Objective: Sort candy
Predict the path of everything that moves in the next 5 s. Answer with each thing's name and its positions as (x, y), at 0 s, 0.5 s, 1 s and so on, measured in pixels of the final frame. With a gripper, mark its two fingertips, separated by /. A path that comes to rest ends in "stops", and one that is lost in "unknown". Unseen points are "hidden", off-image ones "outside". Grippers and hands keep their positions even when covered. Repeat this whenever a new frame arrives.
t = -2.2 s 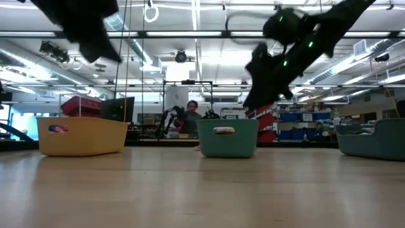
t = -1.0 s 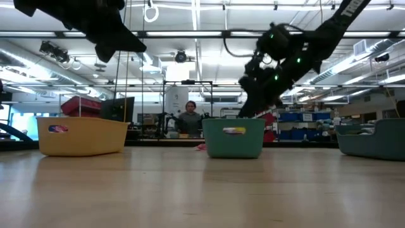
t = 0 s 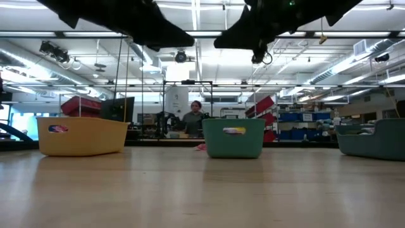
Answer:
red candy packet: hidden hidden hidden hidden (220, 91) (209, 58) (208, 55) (205, 56) (154, 78) (112, 102) (103, 111)
robot's left gripper: (192, 43)/(192, 41) (192, 57)/(192, 57) (186, 64)/(186, 64) (183, 61)/(183, 61) (183, 59)/(184, 58) (189, 47)/(189, 44) (200, 42)/(200, 39) (203, 44)/(202, 44) (159, 61)/(159, 61) (109, 92)/(109, 92) (108, 93)/(108, 96)
robot's right gripper: (216, 44)/(216, 44) (237, 89)/(240, 89) (237, 138)/(245, 138) (238, 142)/(239, 142) (219, 90)/(219, 90) (208, 56)/(208, 56) (206, 52)/(206, 52) (205, 49)/(205, 49) (215, 47)/(218, 50) (216, 49)/(220, 53) (216, 49)/(221, 53)

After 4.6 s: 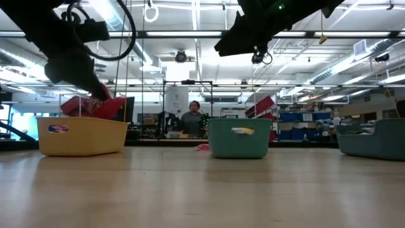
red candy packet: (105, 106) (103, 112) (102, 116) (102, 121) stops
pinkish-red candy packet: (207, 148) (207, 148) (207, 148) (207, 148) (207, 148) (207, 148) (208, 148) (211, 143) (202, 124) (166, 99) (124, 99)
robot's left gripper: (106, 96)/(106, 97) (110, 90)/(109, 92) (102, 118)/(102, 118) (92, 128)/(92, 128) (142, 95)/(142, 95) (181, 118)/(183, 118) (194, 146)/(198, 147) (201, 149)/(202, 150) (197, 126)/(197, 126) (156, 84)/(156, 84) (101, 96)/(101, 96)
robot's right gripper: (216, 49)/(220, 53) (216, 49)/(221, 54) (217, 50)/(220, 54) (218, 52)/(220, 54) (220, 59)/(225, 62) (229, 73)/(235, 74) (230, 76)/(236, 76) (231, 76)/(237, 77) (233, 78)/(237, 78) (235, 81)/(240, 81) (233, 78)/(237, 80)

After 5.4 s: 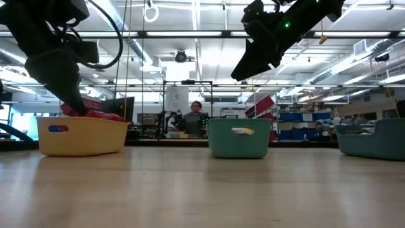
yellow basket: (83, 136) (83, 136) (83, 136) (89, 136) (105, 136) (114, 136) (119, 136) (128, 136) (136, 137) (133, 137) (127, 137)
green basket: (239, 138) (239, 138) (239, 138) (239, 138) (239, 138) (236, 138) (232, 138) (222, 138) (211, 138) (204, 138) (189, 137)
pinkish-red candy packet: (105, 117) (103, 118) (103, 119) (108, 119) (120, 120) (129, 120) (135, 120) (143, 120) (147, 120) (146, 120) (141, 120)
robot's left gripper: (85, 113)/(85, 113) (83, 106)/(82, 105) (64, 102)/(64, 102) (53, 124)/(53, 124) (80, 134)/(80, 134) (100, 131)/(100, 131) (96, 127)/(96, 127) (98, 139)/(98, 139) (107, 140)/(107, 140) (99, 115)/(99, 115) (76, 107)/(76, 107)
robot's right gripper: (233, 77)/(237, 78) (233, 77)/(237, 78) (257, 99)/(258, 99) (271, 128)/(271, 128) (264, 127)/(264, 127) (261, 124)/(261, 124) (264, 149)/(264, 149) (245, 148)/(245, 148) (233, 142)/(233, 142) (257, 138)/(257, 139) (222, 138)/(222, 138)

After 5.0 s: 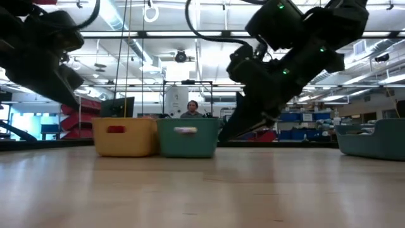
grey-blue basket: (382, 139) (382, 139) (382, 139) (377, 139) (344, 139) (309, 139) (308, 139) (284, 139) (264, 139) stops
robot's left gripper: (76, 107)/(76, 107) (89, 101)/(89, 101) (101, 75)/(101, 75) (86, 101)/(86, 101) (86, 102)/(86, 102) (86, 103)/(86, 103) (84, 104)/(84, 104) (81, 105)/(81, 105) (94, 101)/(94, 101) (105, 125)/(105, 125) (126, 128)/(126, 128)
robot's right gripper: (222, 138)/(222, 138) (246, 119)/(246, 119) (345, 121)/(345, 121) (352, 141)/(353, 141) (301, 135)/(301, 135) (271, 125)/(271, 125) (325, 117)/(325, 117) (309, 132)/(309, 132) (288, 122)/(288, 122) (285, 120)/(285, 120) (281, 119)/(281, 119)

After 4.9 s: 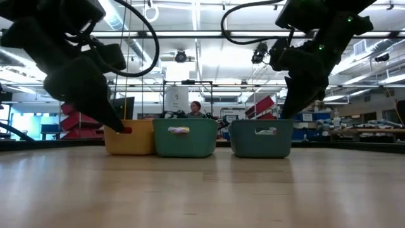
yellow basket: (134, 137) (135, 137) (135, 137) (135, 137) (135, 137) (135, 137) (135, 137) (134, 137) (131, 137) (126, 137) (125, 137)
grey-blue basket: (261, 139) (261, 139) (261, 139) (258, 138) (255, 138) (252, 138) (249, 138) (245, 137) (239, 136) (235, 138) (235, 138)
robot's left gripper: (122, 130)/(122, 130) (146, 94)/(146, 94) (195, 124)/(195, 124) (205, 132)/(205, 132) (211, 126)/(211, 126) (215, 70)/(215, 70) (206, 64)/(206, 64) (201, 67)/(201, 67) (185, 54)/(185, 54) (158, 50)/(158, 50) (135, 53)/(135, 53)
robot's right gripper: (283, 120)/(283, 120) (278, 117)/(278, 117) (275, 115)/(275, 115) (291, 126)/(291, 126) (274, 135)/(274, 135) (278, 108)/(278, 108) (282, 129)/(282, 129) (277, 129)/(277, 129) (269, 120)/(269, 120) (268, 75)/(268, 75) (290, 58)/(290, 58)

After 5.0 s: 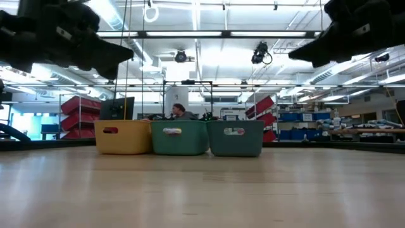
robot's left gripper: (135, 53)/(135, 53) (120, 60)/(120, 60) (110, 54)/(110, 54) (108, 64)/(108, 64) (100, 56)/(100, 56) (107, 50)/(107, 50) (107, 55)/(107, 55) (111, 69)/(111, 69) stops
robot's right gripper: (290, 58)/(290, 58) (304, 55)/(304, 55) (317, 60)/(317, 60) (325, 52)/(325, 52) (324, 51)/(324, 51) (314, 67)/(314, 67) (320, 61)/(320, 61) (308, 79)/(308, 79) (307, 83)/(307, 83) stops

